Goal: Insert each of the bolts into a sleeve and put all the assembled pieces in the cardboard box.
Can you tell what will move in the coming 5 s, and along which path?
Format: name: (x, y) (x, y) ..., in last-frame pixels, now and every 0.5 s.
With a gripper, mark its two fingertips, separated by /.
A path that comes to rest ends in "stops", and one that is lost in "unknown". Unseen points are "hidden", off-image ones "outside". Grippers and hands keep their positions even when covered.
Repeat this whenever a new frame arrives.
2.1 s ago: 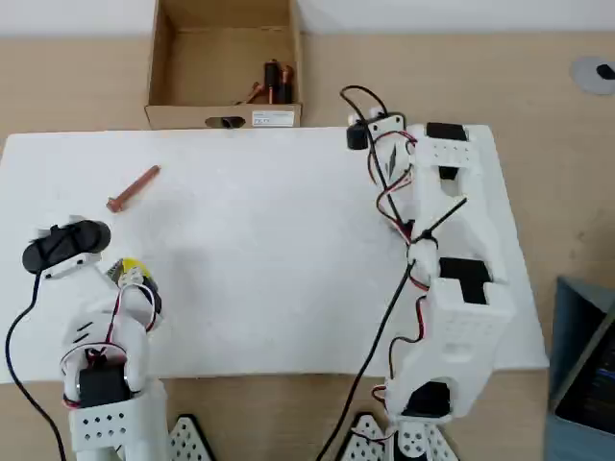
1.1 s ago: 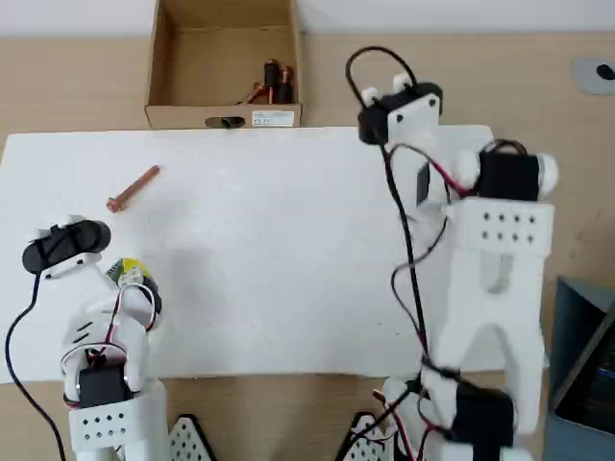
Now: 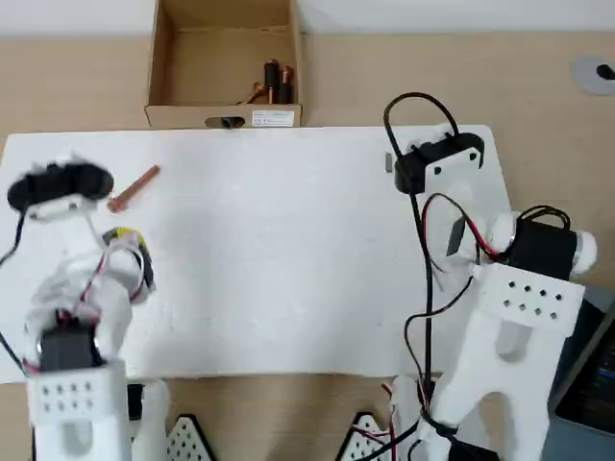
copper bolt: (134, 189) (134, 189) (134, 189) (134, 189) (134, 189) (134, 189) (127, 181) (118, 176) (106, 190) (117, 226) (117, 225)
left gripper: (121, 229)/(113, 230) (109, 186)/(97, 185) (112, 184)/(98, 180) (127, 194)/(105, 183) (134, 200)/(112, 187) (134, 200)/(115, 188) (130, 189)/(115, 183) (125, 180)/(114, 182) (119, 190)/(113, 197) (127, 228)/(121, 224) (126, 223)/(119, 230)
right gripper: (464, 255)/(447, 262) (459, 263)/(442, 270) (459, 263)/(442, 270) (459, 263)/(442, 270) (459, 263)/(442, 270) (459, 263)/(442, 270) (459, 263)/(442, 270) (460, 264)/(442, 270) (460, 269)/(443, 275) (460, 279)/(443, 286) (460, 279)/(443, 286)

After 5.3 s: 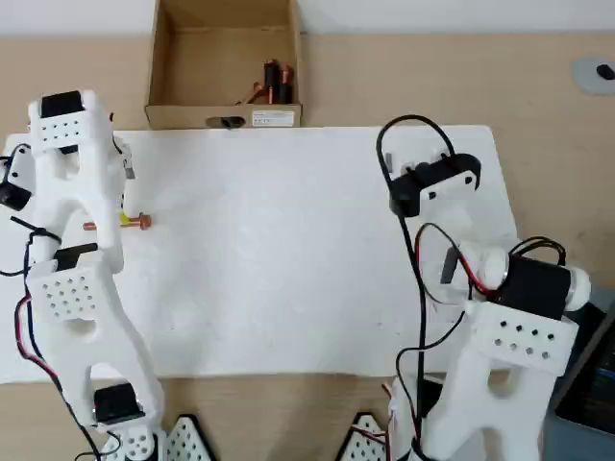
left gripper: (125, 220)/(117, 233) (108, 197)/(92, 217) (109, 189)/(87, 194) (114, 190)/(89, 177) (121, 212)/(99, 194) (128, 235)/(109, 210) (130, 235)/(115, 213) (131, 227)/(121, 213) (130, 196)/(121, 187) (125, 201)/(113, 196) (122, 217)/(108, 218)
right gripper: (460, 279)/(443, 286) (460, 279)/(443, 286) (460, 279)/(443, 286) (460, 279)/(443, 286) (460, 279)/(443, 286) (460, 279)/(443, 286) (460, 279)/(443, 286) (460, 279)/(443, 286) (461, 279)/(444, 285) (464, 263)/(445, 270) (459, 245)/(440, 251)

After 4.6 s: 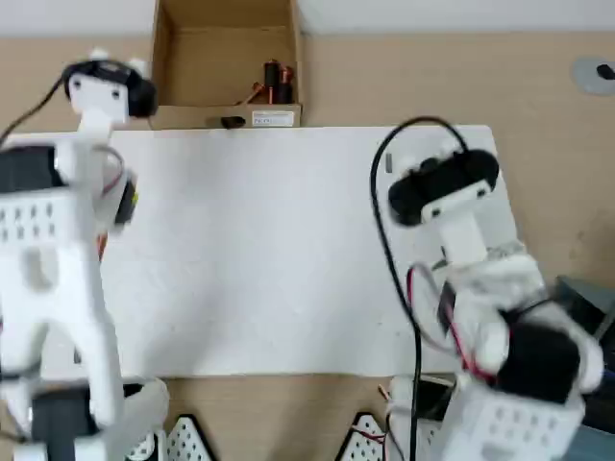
copper bolt: (111, 224) (114, 238) (117, 253) (125, 244) (176, 227) (198, 216) (203, 218) (214, 223) (221, 231) (238, 252) (242, 256)
left gripper: (124, 205)/(111, 201) (121, 220)/(108, 222) (118, 236)/(104, 244) (121, 226)/(106, 237) (172, 210)/(159, 222) (193, 198)/(177, 213) (198, 200)/(182, 214) (213, 206)/(195, 219) (220, 214)/(204, 226) (234, 235)/(220, 245) (237, 240)/(222, 249)
right gripper: (465, 259)/(446, 266) (458, 242)/(438, 247) (451, 224)/(431, 228) (398, 208)/(379, 214) (329, 220)/(312, 231) (283, 240)/(269, 255) (273, 247)/(259, 262) (268, 248)/(253, 264) (262, 255)/(248, 271) stops

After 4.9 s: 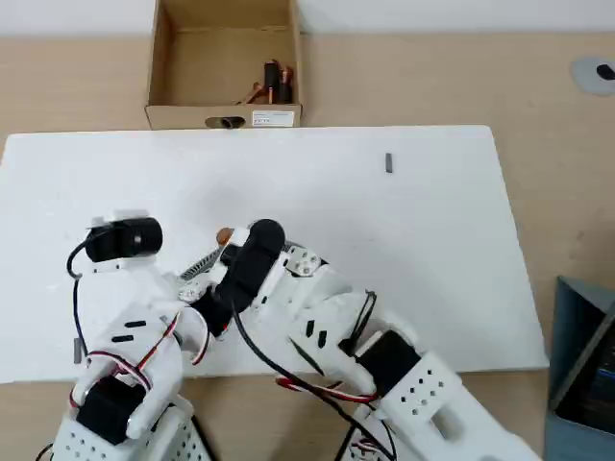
copper bolt: (242, 256) hidden hidden hidden hidden hidden hidden (240, 101) stops
left gripper: (238, 240)/(224, 249) (232, 239)/(216, 248) (234, 232)/(203, 237) (158, 232)/(151, 232) (150, 265)/(143, 267) (147, 279)/(139, 281) stops
right gripper: (260, 256)/(246, 273) (262, 255)/(248, 272) (261, 255)/(247, 272) (310, 225)/(296, 238) (317, 160)/(299, 170) (293, 99)/(277, 108) (268, 80)/(253, 90) (266, 77)/(245, 97) (277, 69)/(253, 92) (298, 62)/(274, 79) (353, 65)/(326, 79)

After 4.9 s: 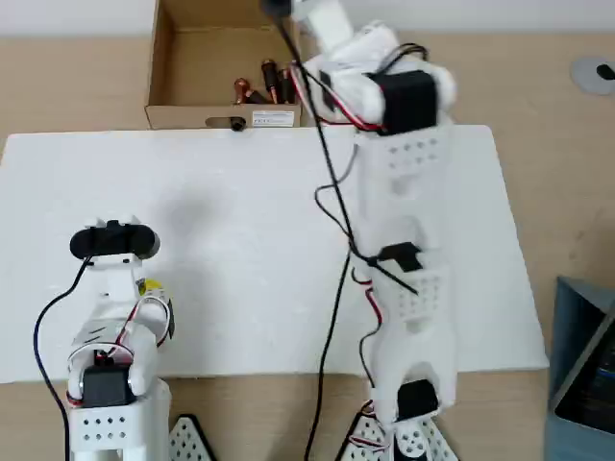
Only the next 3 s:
right gripper: (336, 60)/(310, 74) (417, 89)/(387, 101) (419, 156)/(392, 166) (401, 233)/(378, 240) (390, 272)/(370, 278) (387, 278)/(368, 283) (387, 278)/(368, 283)

